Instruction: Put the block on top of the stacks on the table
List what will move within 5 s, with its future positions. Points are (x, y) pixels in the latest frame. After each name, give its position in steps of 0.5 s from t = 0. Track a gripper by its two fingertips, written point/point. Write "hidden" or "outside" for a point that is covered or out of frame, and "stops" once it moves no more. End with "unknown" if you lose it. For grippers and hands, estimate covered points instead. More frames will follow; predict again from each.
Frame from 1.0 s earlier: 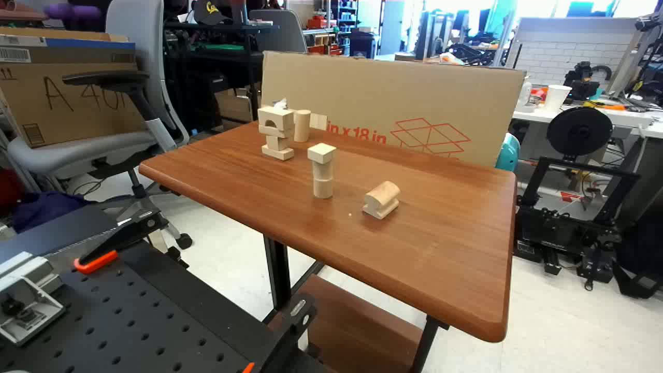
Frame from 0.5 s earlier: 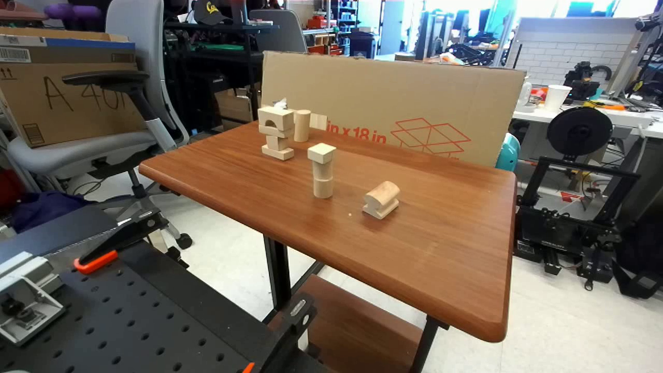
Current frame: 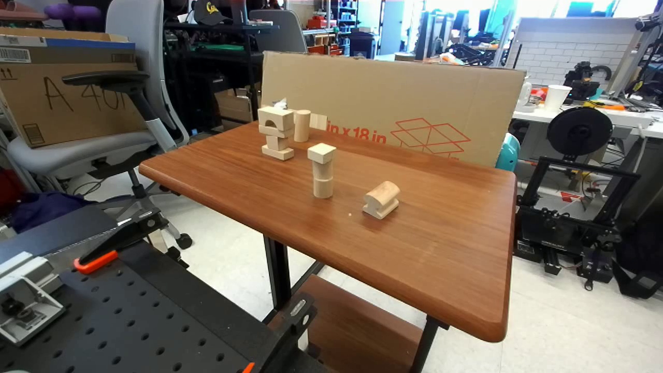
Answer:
wooden arch block: (276, 118) (276, 118) (276, 118) (276, 118) (276, 118) (276, 118) (276, 118) (276, 118) (276, 118) (271, 109) (275, 87)
gripper: outside outside outside (266, 18)/(219, 19) (279, 54)/(236, 51) (282, 81)/(240, 79) (288, 96)/(247, 96) (294, 112)/(254, 111) (292, 116)/(256, 115) (286, 114)/(257, 112) (287, 82)/(256, 80)

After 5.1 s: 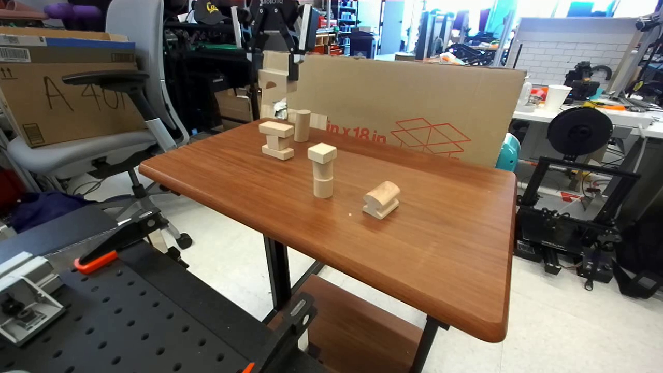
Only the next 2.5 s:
wooden arch block: (278, 81) (307, 93) (320, 116) (332, 139) (342, 160) (342, 160)
gripper: (293, 81)/(261, 79) (322, 93)/(288, 90) (355, 119)/(318, 115) (359, 154)/(324, 150) (361, 157)/(320, 153) (353, 83)/(304, 82)

